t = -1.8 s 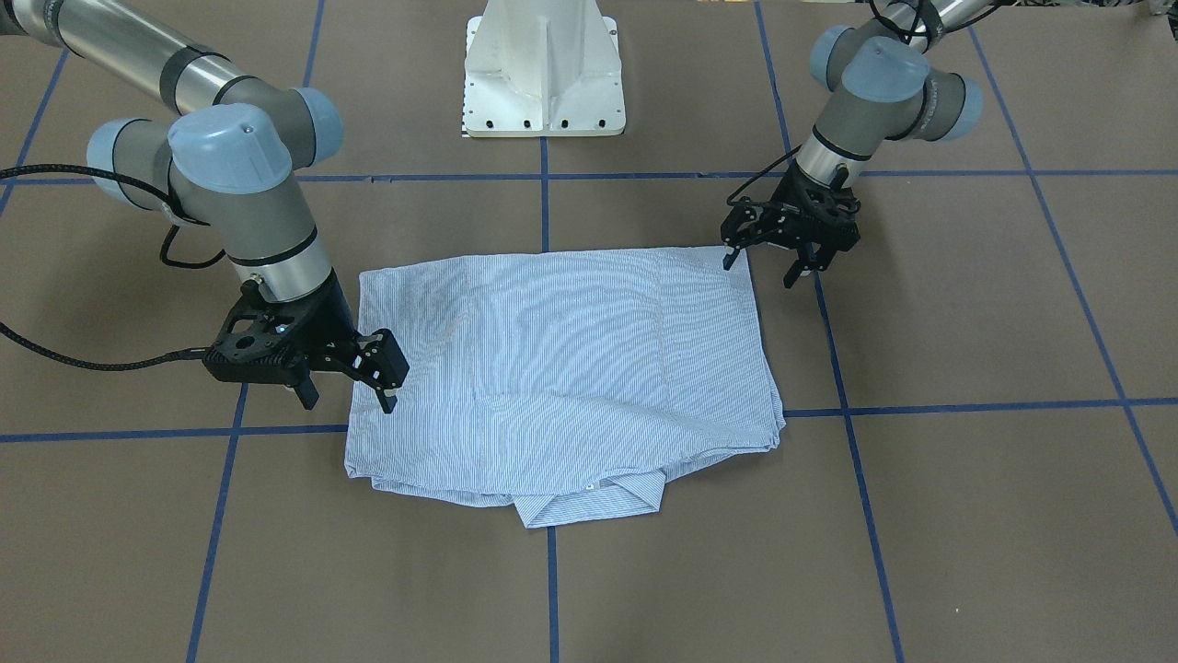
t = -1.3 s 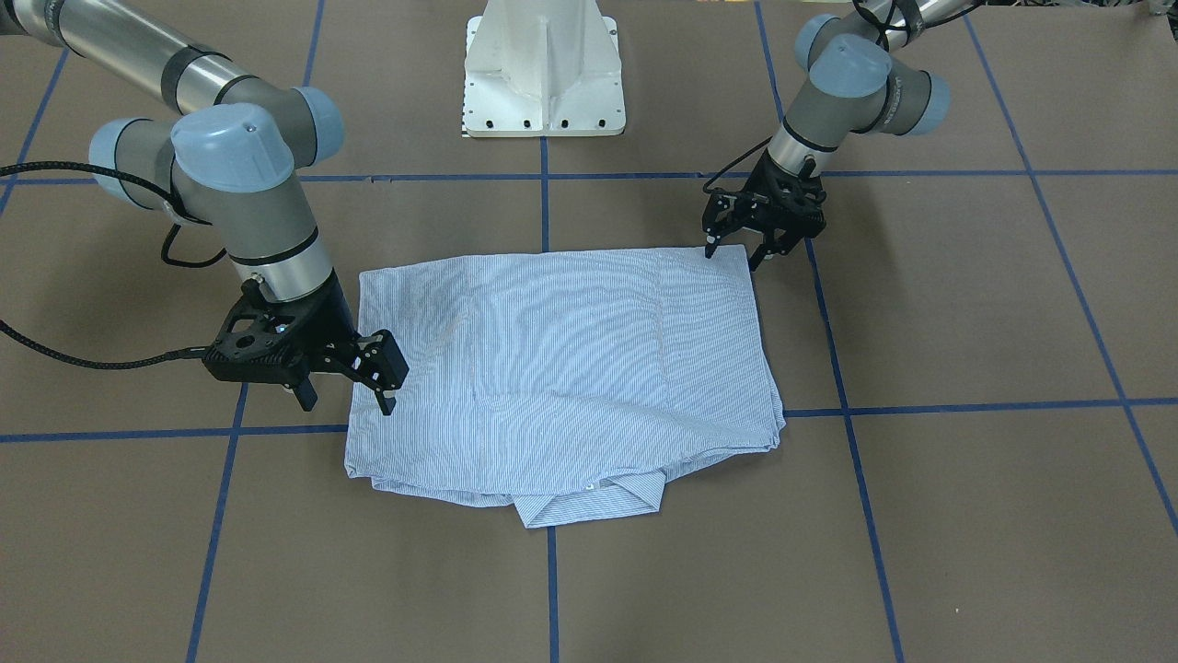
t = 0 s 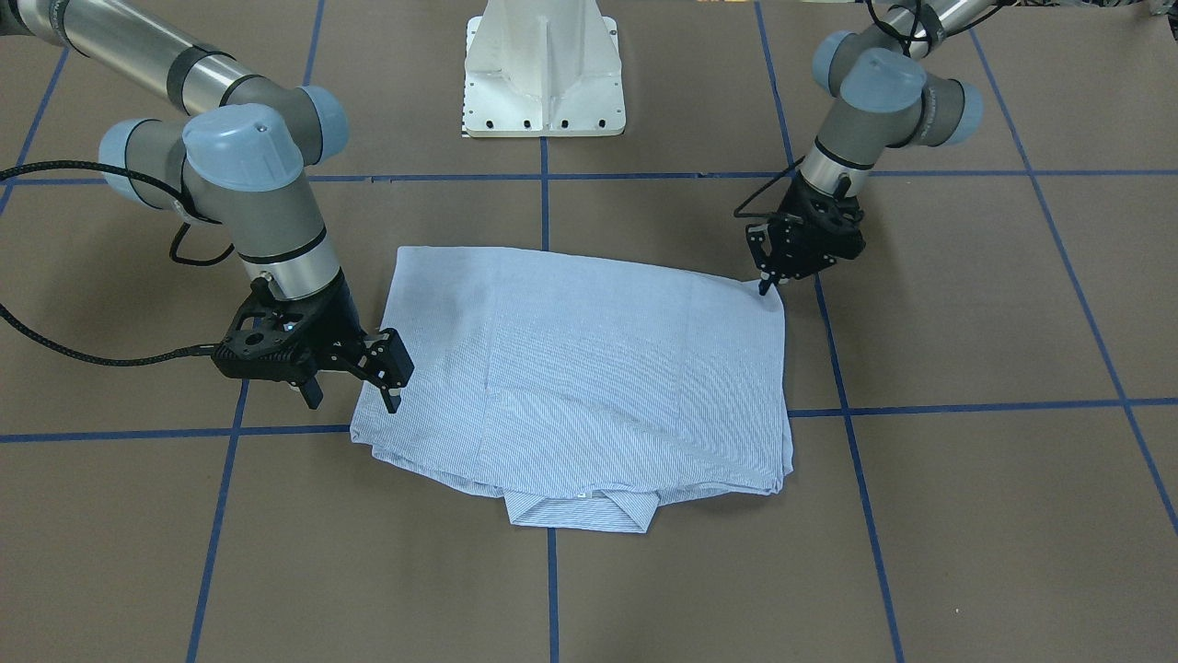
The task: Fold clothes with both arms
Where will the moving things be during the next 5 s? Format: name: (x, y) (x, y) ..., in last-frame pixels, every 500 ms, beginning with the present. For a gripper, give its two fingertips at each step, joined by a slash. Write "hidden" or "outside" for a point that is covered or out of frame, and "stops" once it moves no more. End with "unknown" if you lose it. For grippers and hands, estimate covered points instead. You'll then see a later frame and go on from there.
light blue striped shirt: (580, 381) (586, 410) (593, 440) (598, 464) (598, 464) (598, 464) (598, 464) (597, 459) (595, 447) (591, 436) (584, 421)
robot's left gripper: (767, 299)/(766, 298) (819, 435)/(818, 435) (793, 553)/(792, 553) (813, 547)/(773, 539) (841, 503)/(769, 484) (848, 498)/(776, 480) (849, 497)/(778, 479) (849, 497)/(778, 479) (848, 496)/(776, 478) (817, 436)/(750, 415) (743, 260)/(690, 235)
robot's right gripper: (391, 408)/(319, 403) (396, 405)/(324, 402) (404, 400)/(332, 397) (439, 380)/(371, 375) (455, 358)/(398, 342) (457, 339)/(411, 322) (449, 335)/(410, 319) (446, 329)/(426, 321) (440, 322)/(439, 321) (463, 255)/(462, 254) (461, 223)/(460, 222)

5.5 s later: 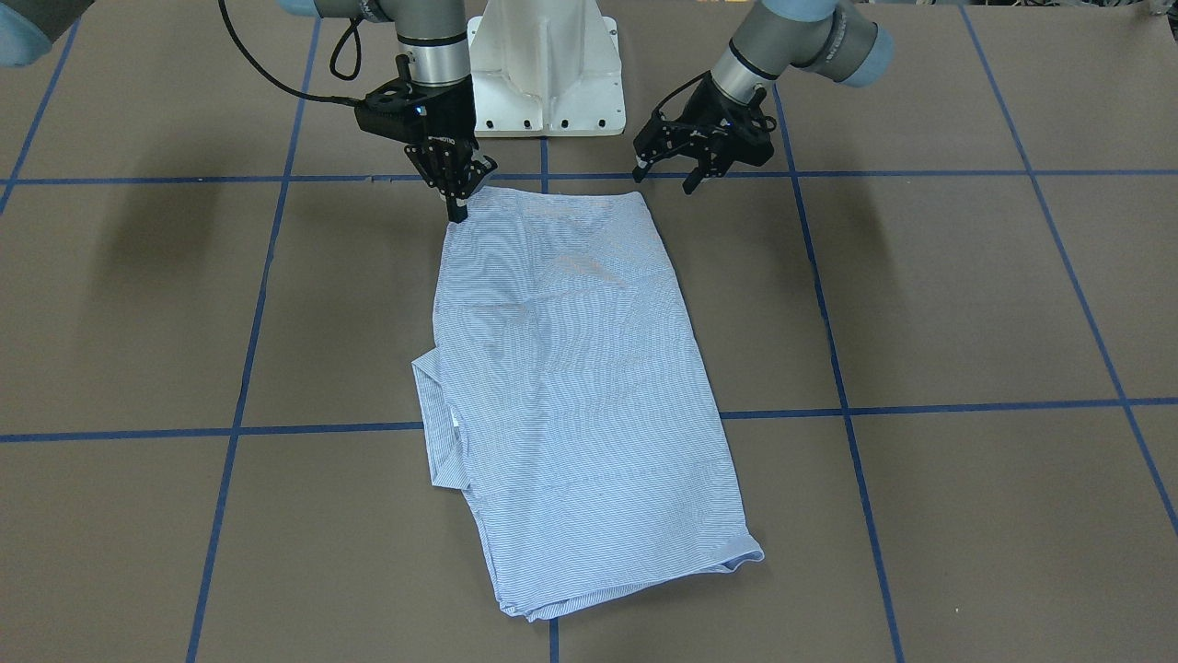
light blue striped shirt: (576, 405) (576, 405) (576, 405) (576, 405) (574, 403) (573, 402) (558, 320) (546, 253) (552, 300) (558, 330) (562, 341)
robot's left gripper: (684, 193)/(637, 182) (645, 196)/(607, 192) (641, 203)/(614, 201) (645, 209)/(621, 208) (643, 210)/(626, 210) (630, 201)/(630, 201) (624, 120)/(623, 120) (636, 97)/(636, 97) (640, 229)/(640, 229) (666, 314)/(666, 314) (675, 367)/(675, 367)
robot's right gripper: (458, 221)/(457, 220) (458, 220)/(457, 220) (459, 219)/(458, 219) (459, 219)/(457, 219) (458, 219)/(457, 219) (454, 218)/(453, 217) (445, 141)/(444, 141) (419, 120)/(418, 120) (434, 216)/(433, 216) (449, 301)/(448, 301) (466, 367)/(465, 366)

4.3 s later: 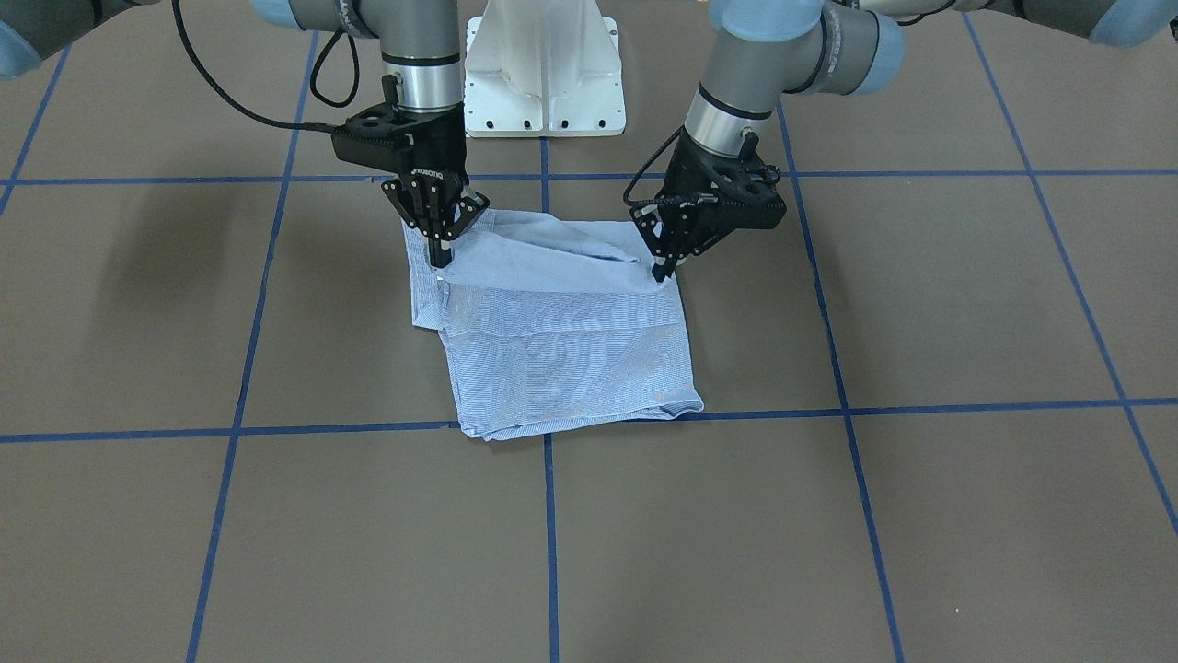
light blue striped shirt: (556, 324) (560, 335) (564, 347) stops
robot's left gripper: (659, 279)/(659, 279) (670, 344)/(670, 344) (684, 384)/(683, 384) (750, 401)/(696, 394) (877, 379)/(803, 357) (1078, 358)/(994, 326) outside/(1114, 296) outside outside outside outside
robot's right gripper: (441, 265)/(440, 265) (462, 336)/(461, 335) (461, 384)/(457, 383) (454, 402)/(401, 391) (313, 374)/(230, 372) (1, 314)/outside outside outside outside outside outside

